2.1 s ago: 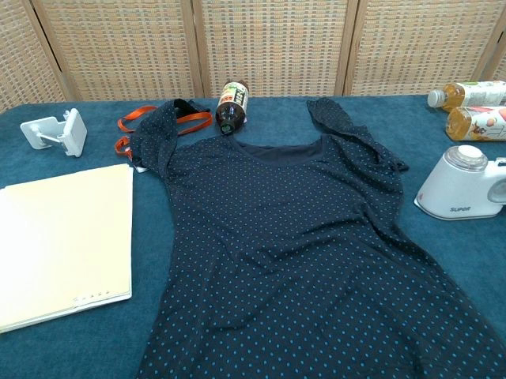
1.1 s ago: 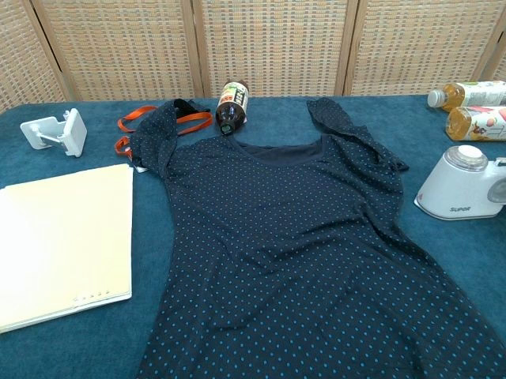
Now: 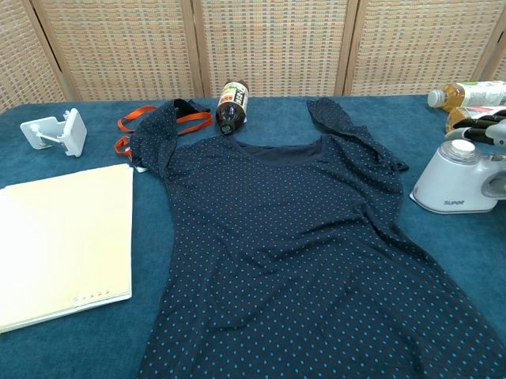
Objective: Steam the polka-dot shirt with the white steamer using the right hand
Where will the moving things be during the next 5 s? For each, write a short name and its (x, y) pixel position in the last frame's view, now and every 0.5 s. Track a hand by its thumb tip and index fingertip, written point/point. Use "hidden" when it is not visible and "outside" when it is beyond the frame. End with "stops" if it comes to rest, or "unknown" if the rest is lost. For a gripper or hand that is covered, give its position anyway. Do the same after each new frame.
white handheld steamer: (463, 179) (461, 170) (467, 169) (468, 167) (463, 158) (455, 117) (367, 89) (286, 135) (234, 191) (264, 190) (325, 173)
right robot hand: (503, 178)/(445, 137) (502, 170)/(446, 130) (504, 172)/(463, 136) (504, 170)/(471, 141) (497, 160)/(481, 150) (489, 117)/(472, 107) (392, 89)/(374, 77) (311, 131)/(289, 120) (263, 182)/(238, 171) (292, 181)/(268, 170) (354, 166)/(330, 156)

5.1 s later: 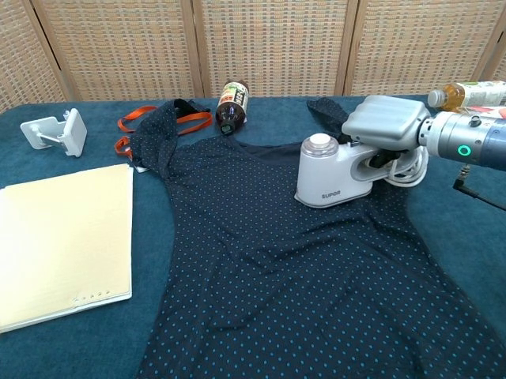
white handheld steamer: (338, 170) (322, 178) (279, 201) (306, 195) (342, 183) (339, 187) (300, 217) (324, 219) (357, 206) (361, 211) (329, 243)
right robot hand: (367, 163)/(343, 153) (350, 174)/(327, 162) (308, 194)/(282, 182) (334, 187)/(309, 176) (371, 176)/(347, 165) (368, 181)/(344, 168) (330, 205)/(303, 192) (353, 205)/(325, 194) (389, 194)/(362, 183) (393, 199)/(366, 187) (361, 225)/(330, 213)

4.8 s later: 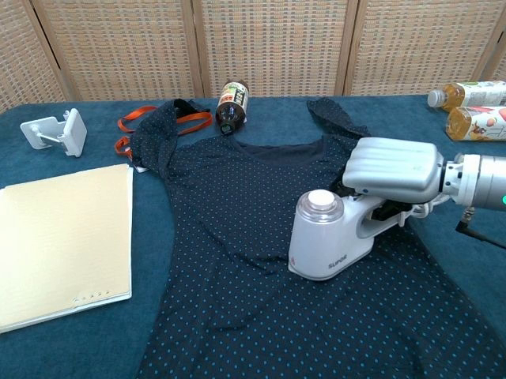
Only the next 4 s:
white handheld steamer: (338, 231) (315, 260) (370, 233) (412, 214) (415, 170) (431, 111) (447, 118) (447, 138) (446, 147)
right robot hand: (368, 216)/(339, 204) (350, 238)/(315, 226) (405, 217)/(372, 204) (449, 204)/(418, 189) (452, 167)/(427, 149) (469, 114)/(451, 97) (485, 121)/(459, 97) (488, 142)/(442, 97) (477, 153)/(425, 92)

